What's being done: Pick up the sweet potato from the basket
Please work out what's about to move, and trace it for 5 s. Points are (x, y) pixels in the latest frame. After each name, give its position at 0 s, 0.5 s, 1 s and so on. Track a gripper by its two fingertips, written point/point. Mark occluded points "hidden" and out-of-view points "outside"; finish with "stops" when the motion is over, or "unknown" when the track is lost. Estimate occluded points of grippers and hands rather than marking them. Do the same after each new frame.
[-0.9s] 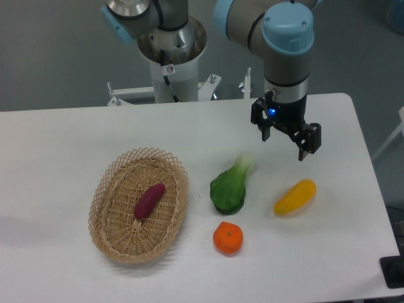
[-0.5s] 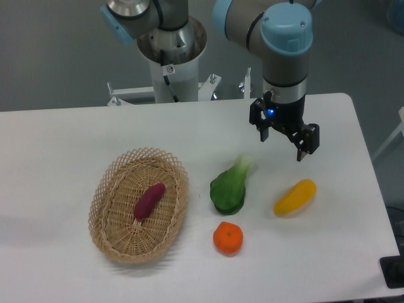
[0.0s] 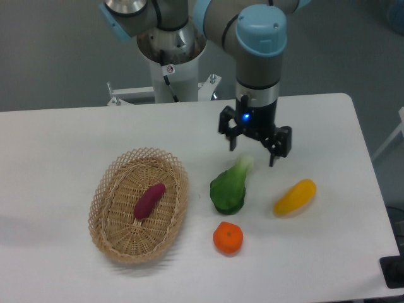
purple sweet potato: (149, 201) (149, 201) (149, 201) (149, 201) (149, 201) (149, 201) (148, 201) (183, 198) (227, 194) (290, 164) (309, 154)
gripper: (271, 163)/(235, 148) (222, 186)/(183, 175) (178, 200)/(145, 184) (166, 205)/(137, 189) (162, 205)/(134, 190) (160, 206)/(141, 196) (155, 204)/(145, 199) (158, 209)/(147, 204) (231, 194)/(218, 190) (308, 161)/(294, 156) (320, 157)/(307, 152)

